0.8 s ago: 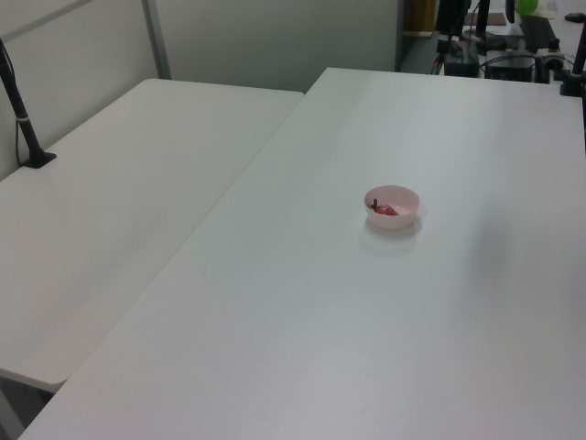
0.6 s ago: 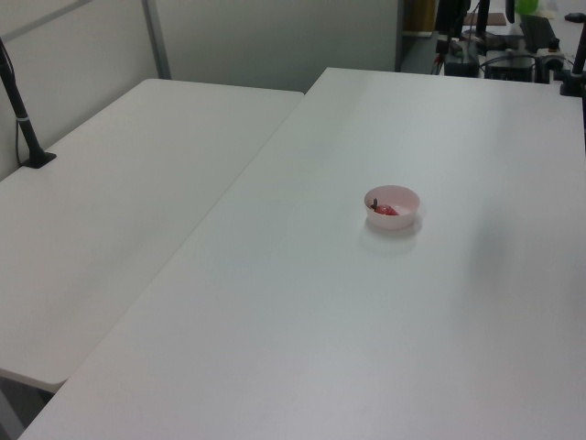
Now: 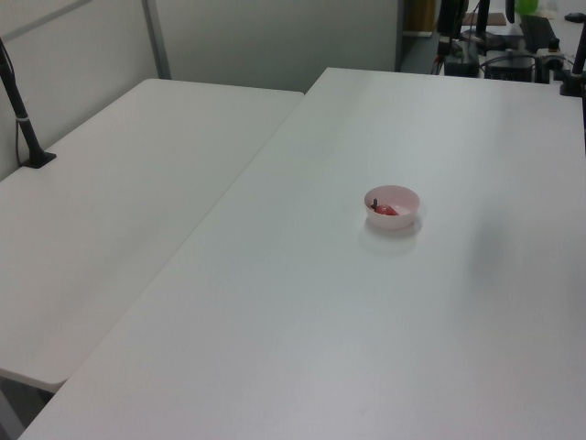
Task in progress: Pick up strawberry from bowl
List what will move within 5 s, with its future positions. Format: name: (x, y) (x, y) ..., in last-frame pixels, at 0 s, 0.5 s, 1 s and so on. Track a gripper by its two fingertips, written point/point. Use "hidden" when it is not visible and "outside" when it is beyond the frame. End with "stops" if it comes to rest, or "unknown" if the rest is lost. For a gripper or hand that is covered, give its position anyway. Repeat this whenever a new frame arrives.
red strawberry: (385, 211) (385, 211) (385, 211) (385, 211) (385, 211) (385, 211) (383, 213) (385, 214) (382, 205) (382, 189) (405, 151)
black robot gripper: (443, 53)/(456, 39) (424, 95)/(437, 77) (408, 149)/(423, 129) (390, 183)/(403, 168) (377, 202)/(394, 186) (378, 212)/(395, 196) (385, 221)/(401, 205) (385, 223)/(396, 209) (383, 215)/(393, 203) (382, 198)/(391, 187) (406, 160)/(413, 150)

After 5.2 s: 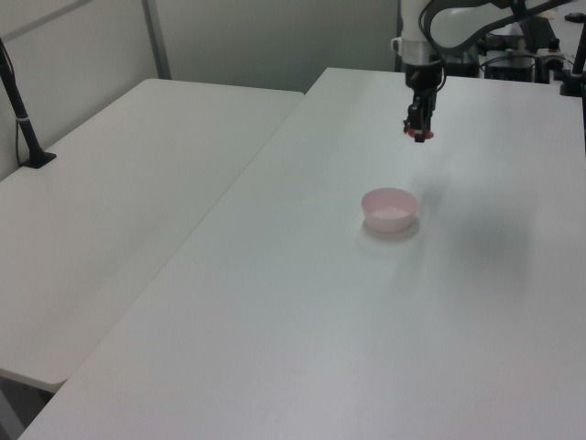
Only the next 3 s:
red strawberry: (418, 133) (434, 143) stops
black robot gripper: (419, 141)/(426, 132) (435, 152)/(440, 141) (427, 153)/(436, 138) (412, 113)/(428, 94) (416, 89)/(436, 72) (434, 70)/(455, 53) (424, 68)/(445, 51)

